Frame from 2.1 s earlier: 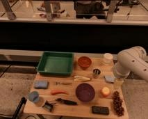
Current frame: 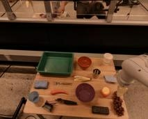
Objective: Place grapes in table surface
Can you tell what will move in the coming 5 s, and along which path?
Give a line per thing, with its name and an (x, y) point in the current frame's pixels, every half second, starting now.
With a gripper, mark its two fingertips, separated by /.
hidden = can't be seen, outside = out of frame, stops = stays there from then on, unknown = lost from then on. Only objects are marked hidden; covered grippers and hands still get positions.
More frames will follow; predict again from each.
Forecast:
robot's right gripper: (119, 94)/(114, 76) (122, 100)/(117, 81) (126, 104)/(120, 85) (125, 108)/(119, 88) (128, 114)/(122, 93) (128, 118)/(121, 97) outside/(120, 99) outside/(119, 98) (123, 118)/(117, 97) (122, 116)/(116, 96) (120, 114)/(115, 95)

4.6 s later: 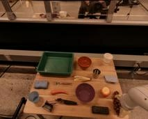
bunch of purple grapes: (118, 104) (118, 104) (119, 103) (120, 102) (121, 101) (122, 99) (122, 99) (122, 100) (120, 102) (119, 102) (118, 103)
robot's right gripper: (121, 115)/(116, 95) (121, 114)/(115, 95) (119, 110)/(116, 100) (119, 105)/(119, 104) (121, 102)/(120, 101) (122, 99)/(122, 98) (122, 99)/(122, 98) (122, 100)/(121, 99) (120, 101)/(120, 100) (119, 102)/(119, 101) (119, 107)/(117, 97)

